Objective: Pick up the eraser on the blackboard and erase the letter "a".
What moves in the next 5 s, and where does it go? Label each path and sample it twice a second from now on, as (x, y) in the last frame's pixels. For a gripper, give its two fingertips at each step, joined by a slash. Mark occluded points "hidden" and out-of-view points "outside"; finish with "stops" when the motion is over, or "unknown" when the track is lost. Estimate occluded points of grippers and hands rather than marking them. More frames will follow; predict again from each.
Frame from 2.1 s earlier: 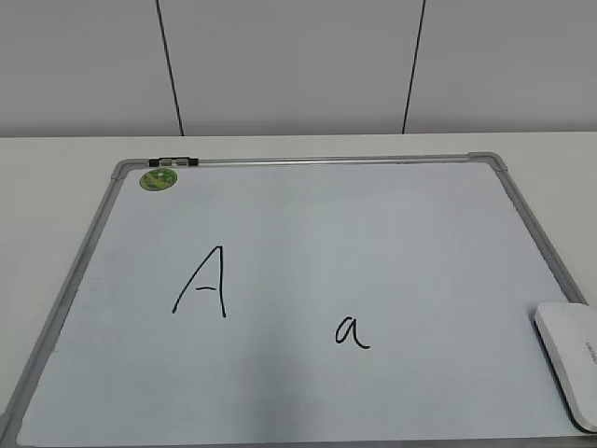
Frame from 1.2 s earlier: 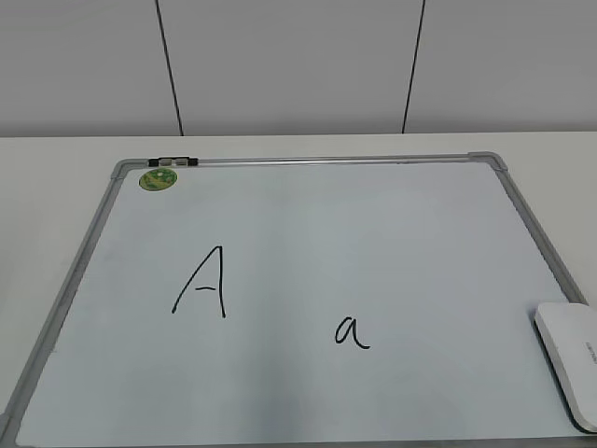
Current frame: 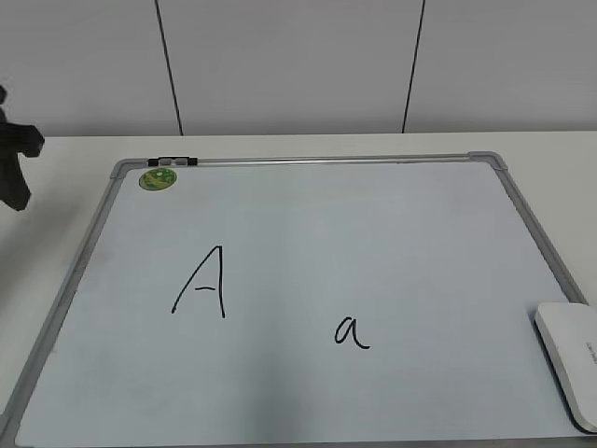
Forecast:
robot's left gripper: (22, 178)/(46, 177) (53, 222)/(75, 222) (72, 233)/(93, 233) (78, 247)/(98, 246) (87, 247)/(94, 247) (89, 247)/(91, 247) stops
robot's right gripper: outside outside outside outside outside outside outside outside (592, 359)/outside (565, 358)/outside (553, 368)/outside

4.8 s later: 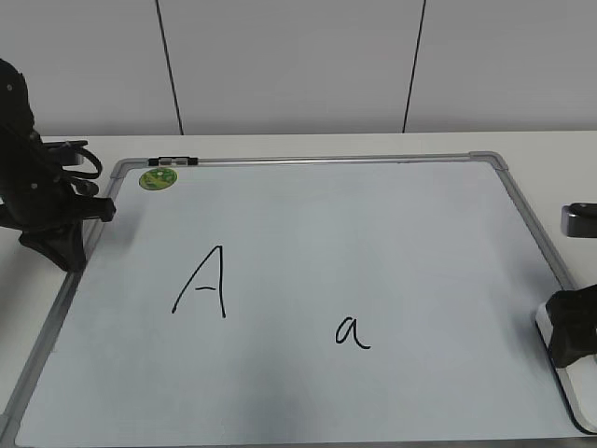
white board eraser: (586, 365) (586, 365) (576, 357) (538, 322) (473, 304) (406, 314) (356, 341) (332, 354) (381, 267) (476, 196) (538, 190)
robot's right gripper: (560, 363)/outside (555, 368)/outside (557, 368)/outside (536, 323)/(587, 323) (436, 298)/(481, 287) (375, 325)/(415, 309) (332, 348)/(373, 330) (298, 369)/(339, 345) (333, 262)/(373, 240) (461, 178)/(508, 167) (510, 193)/(556, 189)

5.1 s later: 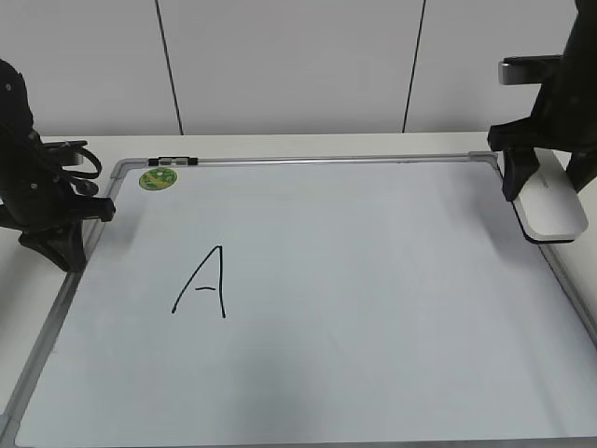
white board eraser: (543, 193) (527, 233) (534, 239) (529, 248) stops
robot's left gripper: (93, 248)/(95, 248) (93, 248)/(95, 248) (93, 248)/(95, 248) (93, 248)/(95, 248) (93, 248)/(95, 248) (87, 241)/(97, 240) (20, 190)/(78, 193) outside/(26, 168) outside outside outside
robot's right gripper: (513, 197)/(559, 195) (498, 233)/(540, 234) (505, 240)/(547, 239) (503, 247)/(545, 246) (499, 252)/(544, 252) (499, 225)/(552, 223) (517, 175)/(572, 174) (535, 130)/(586, 136) outside outside outside

